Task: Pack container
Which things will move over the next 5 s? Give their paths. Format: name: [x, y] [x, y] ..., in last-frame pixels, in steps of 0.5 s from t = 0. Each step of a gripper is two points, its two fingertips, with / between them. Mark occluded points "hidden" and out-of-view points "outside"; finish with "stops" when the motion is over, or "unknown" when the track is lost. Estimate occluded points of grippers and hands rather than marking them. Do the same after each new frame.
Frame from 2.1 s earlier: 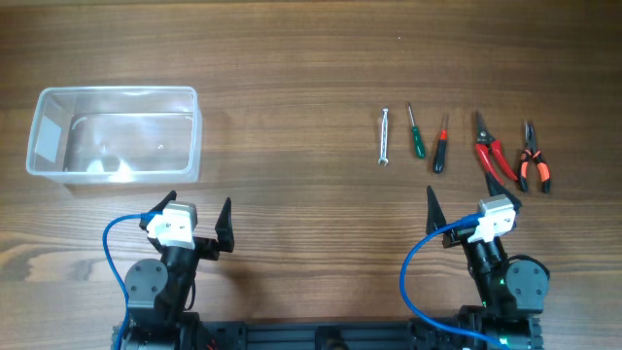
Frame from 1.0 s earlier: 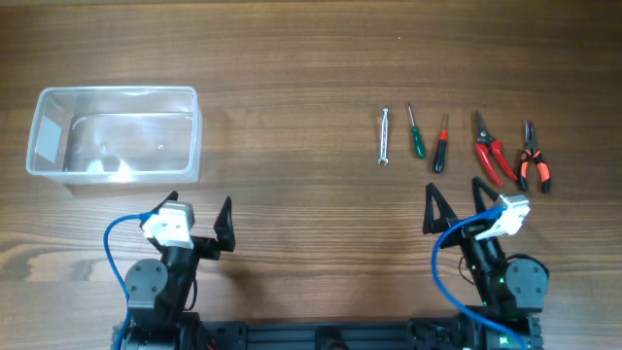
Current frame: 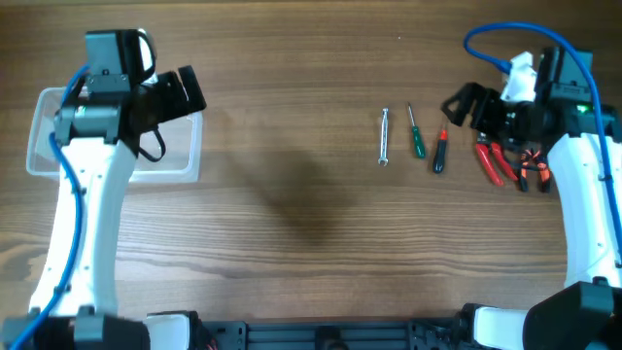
clear plastic container: [115, 135] [115, 135] [118, 133] [216, 141] [261, 142] [268, 145] [269, 145] [272, 145] [275, 146] stops
robot's left gripper: [146, 104]/[197, 90] [187, 141]/[216, 142] [204, 143]/[205, 144] [299, 156]/[299, 156] [342, 155]/[349, 154] [348, 154]/[364, 153] [211, 107]/[232, 104] [163, 129]/[189, 128] [165, 125]/[189, 126] [184, 128]/[207, 131] [202, 150]/[205, 151]
robot's right gripper: [448, 108]/[488, 128] [469, 115]/[513, 136] stops

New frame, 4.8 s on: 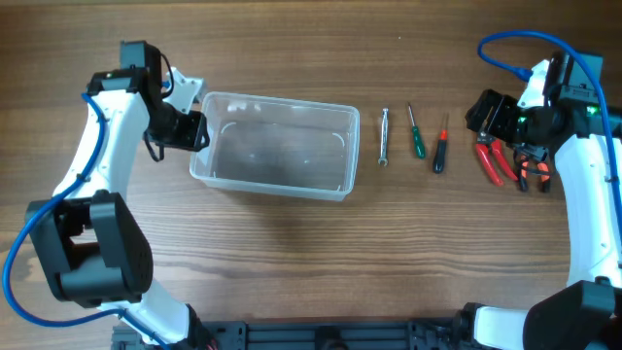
clear plastic container: [275, 146] [283, 146] [310, 151] [295, 141] [279, 131] [277, 136] stops
robot's left gripper: [192, 139]/[209, 142] [209, 153]/[210, 153] [232, 166]/[236, 166] [215, 166]/[220, 165] [198, 147]/[201, 147] [193, 156]/[217, 157] [180, 142]/[216, 142] [45, 139]/[103, 112] stops
robot's right gripper: [469, 115]/[513, 136] [469, 115]/[513, 136] [469, 115]/[513, 136] [469, 115]/[513, 136] [469, 115]/[513, 136] [469, 115]/[513, 136] [469, 115]/[513, 136] [549, 135]/[590, 166] [530, 159]/[560, 174] [509, 154]/[538, 165] [505, 156]/[531, 167]

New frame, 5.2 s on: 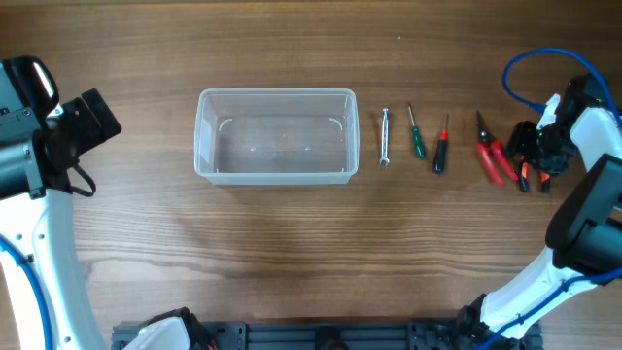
orange and black pliers: [534, 158] [536, 160] [536, 51] [381, 86] [256, 117] [255, 128] stops
red-handled snips: [494, 150] [490, 151] [490, 151] [490, 151] [490, 151] [490, 151] [490, 151] [487, 151] [483, 151] [481, 110] [358, 101]
robot's right gripper: [507, 153]/[533, 165] [524, 167]/[526, 168] [513, 74]/[516, 75] [274, 111]/[276, 108] [263, 124]/[264, 121] [265, 121]/[278, 99] [490, 95]/[536, 94] [461, 165]/[489, 162] [474, 166]/[476, 166] [474, 155]/[477, 155] [325, 112]/[327, 108]

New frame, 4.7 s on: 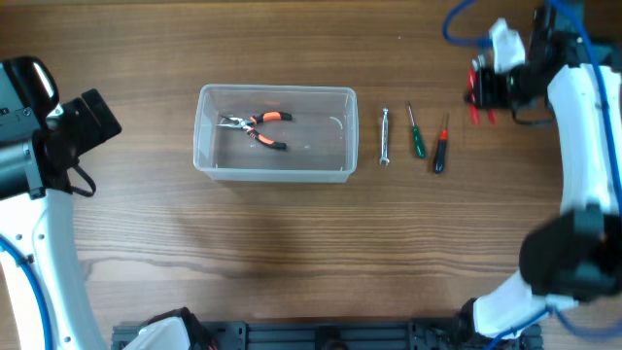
red-handled snips: [480, 84] [276, 113] [291, 115] [300, 132] [301, 137] stops
red and black screwdriver: [441, 146] hidden [441, 146] [441, 146] [441, 146] [441, 146] [441, 146] [405, 119] [360, 86] [315, 52] [269, 128]
robot's right gripper: [463, 93]/[467, 93] [290, 135]/[292, 131] [322, 123]/[323, 120] [317, 135]/[324, 114] [425, 52]/[478, 37] [410, 139]/[445, 146] [427, 139]/[460, 151] [432, 158]/[450, 164] [444, 150]/[447, 151] [308, 89]/[311, 84] [273, 140]/[273, 135]

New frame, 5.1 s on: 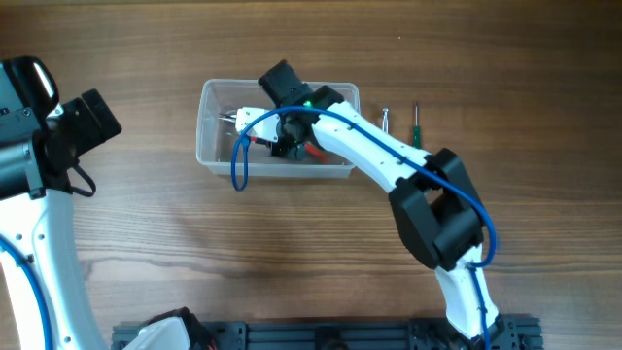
green screwdriver: [417, 132] [417, 132] [417, 132] [417, 132] [417, 132] hidden hidden [396, 31] [344, 89] [292, 148] [282, 161]
robot's right gripper: [274, 145]/[274, 140] [288, 139]/[303, 113] [428, 80]/[468, 78] [407, 152]/[436, 155] [408, 150]/[425, 153] [417, 151]/[429, 152] [429, 150]/[434, 150] [310, 83]/[315, 78] [301, 152]/[301, 146] [310, 140]/[315, 121] [415, 51]/[454, 46]

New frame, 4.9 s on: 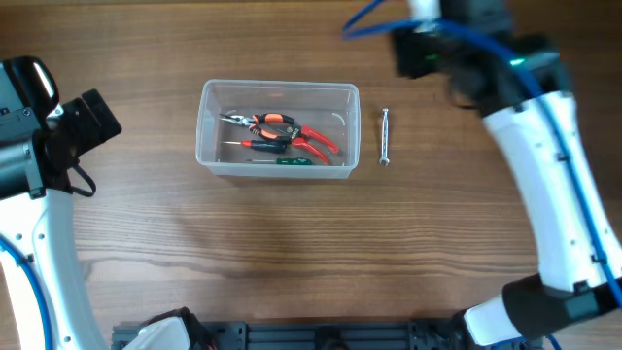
small silver wrench: [384, 137] [384, 137] [384, 137] [385, 137] [393, 140] [357, 147] [299, 156] [276, 163] [281, 166] stops
robot's right gripper: [405, 41]/[447, 31] [395, 128]/[419, 131] [380, 127]/[401, 129] [378, 131]/[394, 133] [386, 133]/[388, 134] [359, 34]/[361, 33] [256, 154]/[256, 152] [265, 163]/[265, 161] [254, 145]/[261, 116] [362, 27]/outside [391, 34]/outside

